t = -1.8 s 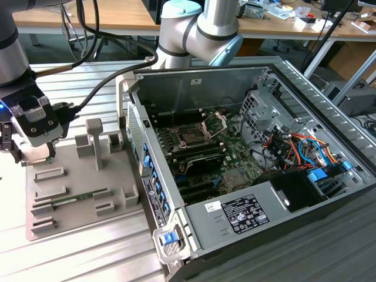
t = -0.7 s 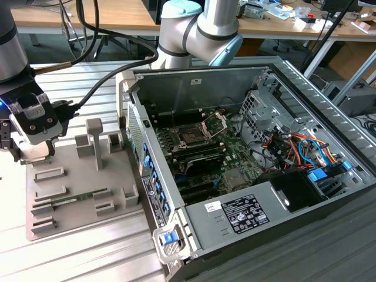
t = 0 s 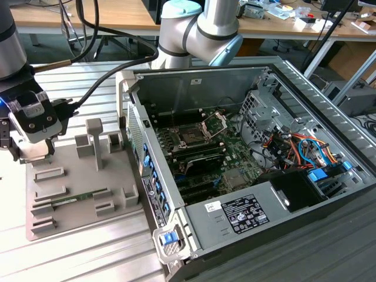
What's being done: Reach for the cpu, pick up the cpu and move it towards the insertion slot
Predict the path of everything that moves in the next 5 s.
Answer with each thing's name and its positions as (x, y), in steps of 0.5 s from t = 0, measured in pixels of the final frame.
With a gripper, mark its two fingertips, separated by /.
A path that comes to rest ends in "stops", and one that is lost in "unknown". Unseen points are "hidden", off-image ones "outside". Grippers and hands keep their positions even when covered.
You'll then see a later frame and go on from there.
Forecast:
silver square CPU: (34, 150) (34, 149) (33, 148) (33, 147) (32, 146) (32, 145) (31, 145) (31, 144) (31, 143) stops
gripper: (49, 148)/(20, 154) (49, 147)/(19, 153) (49, 146)/(19, 152) (48, 145)/(18, 151) (48, 145)/(18, 150) (48, 143)/(17, 149) (47, 143)/(17, 149) (47, 142)/(16, 148) (47, 141)/(16, 147) stops

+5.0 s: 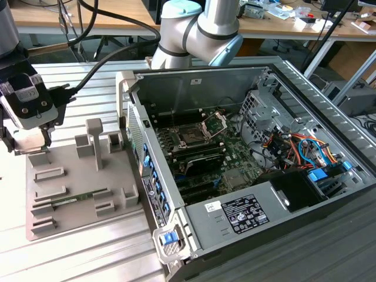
silver square CPU: (29, 141) (29, 140) (28, 140) (28, 139) (28, 138) (28, 137) (27, 136) (27, 135) stops
gripper: (46, 139)/(15, 145) (46, 138)/(14, 144) (45, 138)/(14, 143) (45, 137)/(13, 142) (45, 136)/(13, 142) (45, 136)/(13, 142) (44, 135)/(12, 141) (44, 134)/(12, 139) stops

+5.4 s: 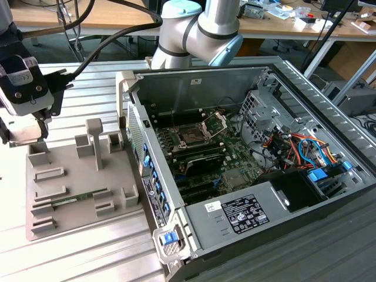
silver square CPU: (25, 132) (25, 131) (24, 131) (24, 130) (23, 130) (23, 129) (23, 128) (22, 128) stops
gripper: (43, 131)/(10, 137) (43, 130)/(10, 136) (42, 129)/(9, 135) (42, 129)/(9, 135) (42, 128)/(9, 134) (42, 128)/(8, 134) (41, 127)/(8, 133) (41, 126)/(8, 132) stops

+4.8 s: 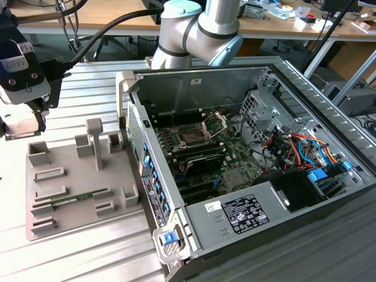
silver square CPU: (21, 126) (20, 124) (20, 123) (19, 121) (18, 119) (17, 117) (16, 115) (15, 113) (14, 111) stops
gripper: (40, 124)/(6, 130) (40, 123)/(6, 129) (39, 122)/(5, 127) (39, 120)/(4, 125) (38, 118)/(3, 123) (37, 116)/(2, 121) (36, 114)/(0, 119) (35, 111)/outside (35, 109)/outside stops

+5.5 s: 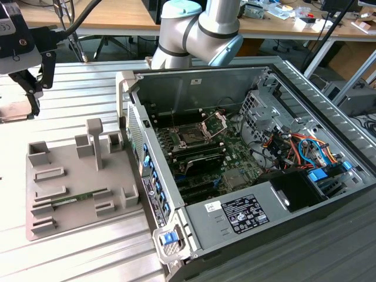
silver square CPU: (13, 109) (17, 109) (21, 108) (25, 107) (29, 107) (33, 106) (36, 106) (40, 106) (45, 105) (49, 105) (54, 105)
gripper: (35, 108)/outside (38, 108)/(1, 113) (42, 107)/(5, 112) (45, 107)/(10, 112) (49, 107)/(13, 112) (52, 106)/(16, 111) (55, 106)/(20, 111) (59, 106)/(25, 110) (62, 105)/(28, 110) (67, 105)/(33, 110) (71, 105)/(38, 109)

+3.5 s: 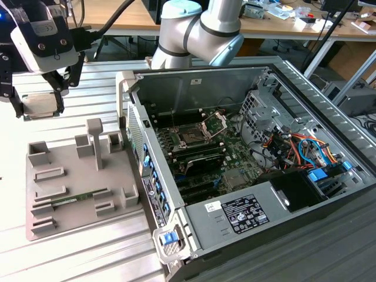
silver square CPU: (40, 106) (45, 105) (49, 105) (54, 105) (59, 104) (63, 104) (68, 103) (72, 103) (75, 102) (79, 102) (83, 101)
gripper: (59, 106)/(25, 110) (62, 105)/(28, 110) (67, 105)/(33, 110) (71, 105)/(38, 109) (76, 104)/(43, 109) (81, 104)/(49, 108) (85, 103)/(53, 108) (89, 103)/(57, 107) (92, 103)/(61, 107) (95, 102)/(64, 107) (99, 102)/(68, 106)

